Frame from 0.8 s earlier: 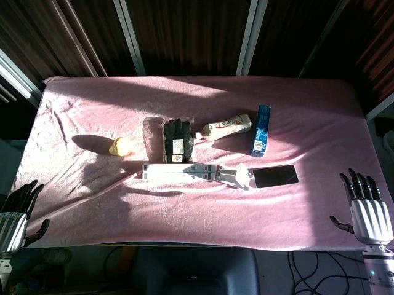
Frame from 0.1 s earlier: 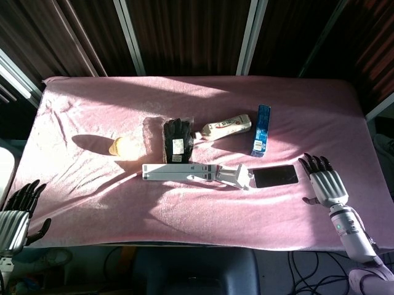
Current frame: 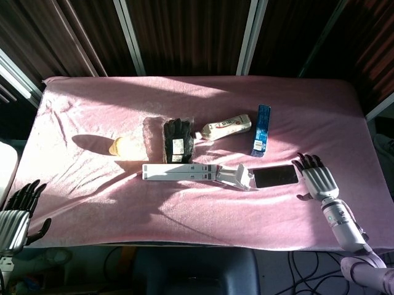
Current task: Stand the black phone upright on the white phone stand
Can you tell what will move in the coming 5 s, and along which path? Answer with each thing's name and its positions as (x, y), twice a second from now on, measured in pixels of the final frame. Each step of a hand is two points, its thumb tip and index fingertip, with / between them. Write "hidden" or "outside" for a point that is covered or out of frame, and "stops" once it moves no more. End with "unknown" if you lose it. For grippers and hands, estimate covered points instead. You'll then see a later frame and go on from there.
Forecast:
black phone: (275, 176) (275, 176) (275, 176) (275, 176) (272, 177) (276, 175) (269, 166) (257, 162) (248, 167) (244, 170) (243, 171)
right robot hand: (298, 196)/(292, 162) (280, 187)/(273, 162) (276, 187)/(270, 162) (275, 187)/(269, 163) (273, 187)/(266, 163) (276, 186)/(274, 161) (265, 178)/(269, 153) (251, 173)/(260, 150) (241, 177)/(251, 155) (237, 179)/(246, 160) (236, 180)/(244, 162)

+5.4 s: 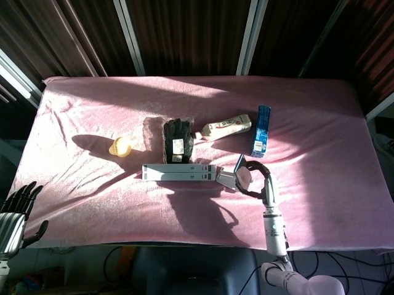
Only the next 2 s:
right robot hand: (236, 183)/(243, 163) (237, 184)/(243, 165) (237, 184)/(243, 164) (235, 187)/(248, 158) (235, 189)/(252, 154)

